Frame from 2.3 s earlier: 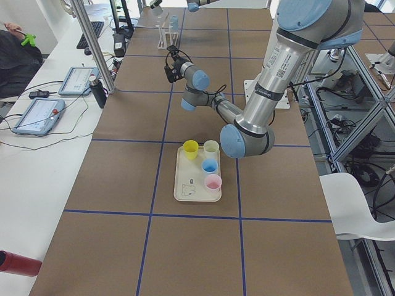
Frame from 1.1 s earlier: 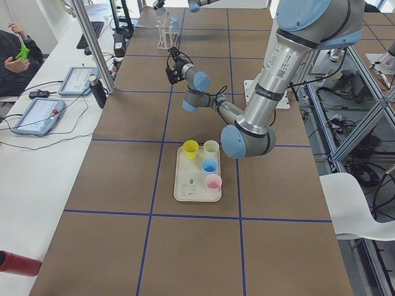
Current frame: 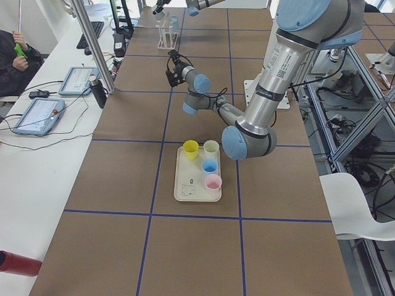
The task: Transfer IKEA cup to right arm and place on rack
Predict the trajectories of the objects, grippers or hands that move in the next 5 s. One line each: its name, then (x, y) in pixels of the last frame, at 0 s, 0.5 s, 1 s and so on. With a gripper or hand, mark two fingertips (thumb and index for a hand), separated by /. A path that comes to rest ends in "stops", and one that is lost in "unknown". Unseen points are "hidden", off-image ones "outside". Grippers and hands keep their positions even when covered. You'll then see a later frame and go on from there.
hand on the left: (23, 57)/(27, 62) (21, 56)/(25, 60) (21, 57)/(26, 61) (23, 58)/(27, 62) (19, 58)/(24, 62) (16, 57)/(20, 61) (12, 56)/(16, 60) (17, 56)/(22, 60) (18, 56)/(24, 60) (13, 56)/(19, 57) (13, 56)/(19, 58)
robot's left gripper: (174, 67)/(170, 53) (174, 68)/(170, 54) (174, 68)/(170, 54) (174, 68)/(170, 53) (174, 66)/(170, 50) (179, 78)/(177, 60) (186, 117)/(188, 98) (191, 144)/(196, 127) (191, 155)/(196, 139) (191, 160)/(197, 146) (190, 160)/(195, 147)
robot's right gripper: (154, 14)/(155, 9) (155, 15)/(155, 10) (155, 15)/(156, 10) (156, 16)/(157, 9) (154, 12)/(155, 7) (154, 4)/(155, 2) (156, 4)/(159, 6) (159, 15)/(162, 19) (161, 25)/(164, 30) (162, 27)/(165, 33) (162, 27)/(165, 33)

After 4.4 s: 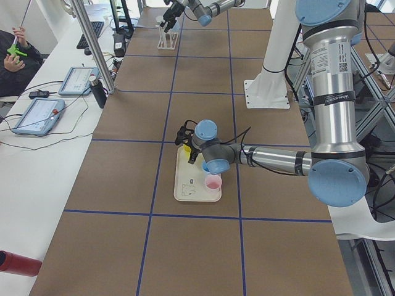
yellow cup: (191, 150) (190, 150) (189, 150) (190, 150) (190, 150) (190, 150) (190, 150) (190, 149) (190, 149) (175, 140) (160, 117)
green-handled reacher tool: (20, 27) (20, 28) (19, 28) (20, 27) (18, 27) (13, 27) (13, 28) (13, 29) (14, 29) (15, 32) (16, 34)
hand on the left: (14, 55)/(19, 57) (13, 56)/(19, 58) (11, 56)/(17, 57) (8, 53)/(12, 55) (9, 53)/(14, 55) (15, 55)/(21, 58) (19, 56)/(25, 59) (24, 57)/(29, 61) (28, 58)/(33, 63) (23, 59)/(31, 64) (21, 58)/(29, 63)
robot's left gripper: (191, 159)/(197, 145) (190, 160)/(196, 148) (188, 160)/(193, 147) (185, 158)/(191, 146) (181, 155)/(186, 143) (181, 157)/(186, 145) (181, 159)/(185, 148) (182, 158)/(186, 149) (184, 153)/(184, 153) (172, 149)/(172, 149) (153, 122)/(153, 121)

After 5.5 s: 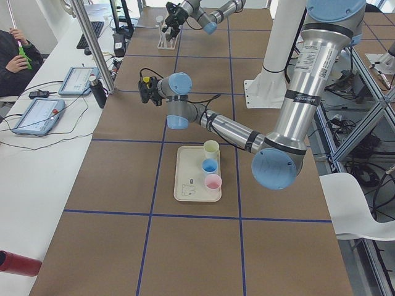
yellow cup: (148, 84) (152, 71) (157, 59) (162, 50) (165, 49) (167, 48) (169, 47) (170, 46) (172, 46) (173, 45) (175, 44)
hand on the left: (23, 56)/(28, 60) (28, 60)/(33, 63) (32, 62)/(37, 65) (30, 59)/(35, 63) (29, 58)/(34, 63) (28, 58)/(34, 64) (27, 57)/(33, 65) (25, 58)/(31, 63) (24, 59)/(30, 60) (25, 62)/(32, 64) (27, 66)/(35, 69)
robot's left gripper: (149, 95)/(149, 94) (151, 81)/(151, 80) (161, 65)/(161, 64) (167, 56)/(166, 56) (167, 55)/(167, 55) (169, 55)/(169, 55) (173, 53)/(172, 53) (174, 52)/(173, 52) (176, 52)/(175, 52) (177, 50)/(177, 50) (179, 50)/(179, 50)
robot's right gripper: (163, 32)/(168, 40) (164, 33)/(169, 44) (164, 30)/(169, 43) (166, 31)/(171, 45) (167, 33)/(172, 47) stops

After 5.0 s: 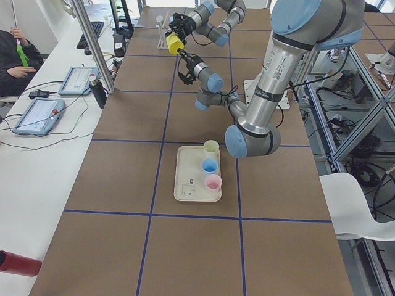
yellow cup: (175, 44) (174, 44) (172, 40) (169, 31) (166, 23) (168, 17) (172, 14) (172, 15) (172, 16) (171, 18) (171, 19)
hand on the left: (27, 67)/(36, 70) (22, 59)/(28, 61) (21, 57)/(26, 58) (22, 57)/(28, 58) (23, 58)/(30, 59) (24, 60)/(31, 61) (25, 62)/(32, 62) (29, 66)/(37, 67) (28, 65)/(36, 65) stops
robot's left gripper: (179, 50)/(179, 50) (181, 51)/(178, 48) (185, 55)/(177, 46) (184, 58)/(180, 45) (180, 61)/(177, 45) (181, 64)/(179, 47) (181, 67)/(180, 51) stops
robot's right gripper: (166, 36)/(171, 50) (165, 40)/(169, 50) (159, 34)/(163, 44) (151, 29)/(154, 36) (158, 22)/(160, 23) (163, 14)/(164, 11) (166, 14)/(168, 10) (166, 17)/(168, 12) (166, 18)/(169, 13) (164, 20)/(167, 15) (164, 21)/(167, 16)

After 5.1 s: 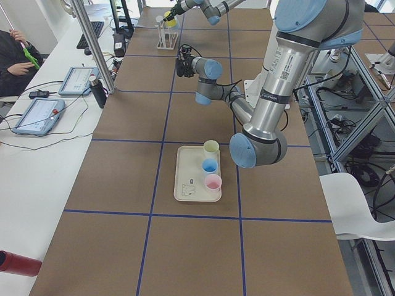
yellow cup: (170, 20) (171, 24) (172, 28) stops
green-handled reacher tool: (17, 36) (18, 36) (19, 35) (21, 31) (22, 28) stops
hand on the left: (27, 64)/(34, 64) (17, 55)/(26, 59) (10, 48)/(17, 55) (5, 44)/(9, 49) (1, 41)/(4, 46) outside outside outside outside outside outside
hand on the right: (17, 36)/(10, 31) (17, 35)/(11, 31) (19, 34)/(13, 30) (22, 32)/(16, 27) (24, 31)/(18, 25) stops
robot's left gripper: (181, 68)/(180, 52) (182, 69)/(180, 52) (182, 68)/(180, 51) (182, 81)/(182, 64) (183, 117)/(189, 101) (190, 162)/(200, 147) (195, 188)/(206, 173) (196, 196)/(208, 181) (198, 200)/(209, 185) (200, 200)/(211, 185) (203, 199)/(213, 184)
robot's right gripper: (165, 21)/(167, 16) (165, 22)/(169, 15) (164, 20)/(167, 14) (166, 12)/(168, 7) (168, 11)/(170, 8) (169, 18)/(171, 18) (170, 23)/(173, 25) stops

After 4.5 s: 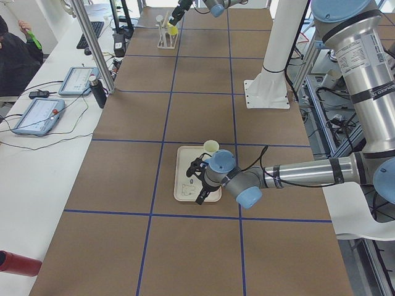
pink cup: hidden hidden hidden hidden (210, 181) (189, 170) (162, 155) (161, 124) (159, 93) (161, 70) (164, 51)
robot's left gripper: (200, 200)/(211, 185) (203, 198)/(214, 184) (205, 196)/(215, 184) (209, 192)/(212, 188) (206, 190)/(206, 190) (184, 187)/(184, 186) (163, 162)/(163, 161) (155, 130)/(155, 129) (159, 100)/(159, 99) (165, 76)/(164, 75) (169, 57)/(168, 56)
robot's right gripper: (170, 24)/(173, 26) (171, 24)/(174, 26) (171, 24)/(174, 26) (171, 24)/(174, 26) (171, 24)/(174, 26) (171, 24)/(174, 26) (171, 24)/(174, 26) (170, 25)/(173, 27) (172, 31)/(175, 35) (174, 31)/(178, 39) (174, 26)/(178, 38)

